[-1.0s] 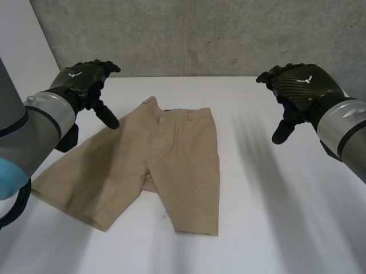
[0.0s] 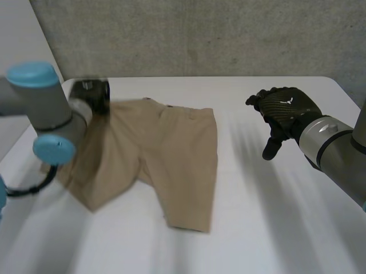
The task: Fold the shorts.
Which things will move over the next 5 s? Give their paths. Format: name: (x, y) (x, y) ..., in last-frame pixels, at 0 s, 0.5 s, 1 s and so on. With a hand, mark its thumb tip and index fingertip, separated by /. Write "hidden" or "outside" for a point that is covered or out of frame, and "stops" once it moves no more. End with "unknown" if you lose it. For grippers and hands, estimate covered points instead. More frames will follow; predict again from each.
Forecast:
tan shorts: (142, 156) (143, 159) (143, 162) (144, 163) (143, 162) (139, 157) (132, 161) (131, 176) (132, 176) (132, 178) (132, 179)
left robot hand: (105, 114)/(108, 107) (107, 136)/(111, 108) (108, 158)/(115, 109) (109, 174)/(120, 129) (103, 186)/(114, 150) (97, 146)/(103, 129) (90, 156)/(94, 140) (92, 202)/(96, 182) (92, 203)/(96, 183) (93, 209)/(97, 188) (93, 215)/(98, 192)
right robot hand: (266, 157)/(247, 103) (262, 156)/(238, 103) (258, 154)/(229, 104) (202, 159)/(168, 120) (178, 173)/(144, 142) (185, 146)/(159, 116) (182, 154)/(153, 114) (172, 174)/(137, 147) (169, 186)/(133, 168) (171, 182)/(131, 161) (173, 178)/(130, 154)

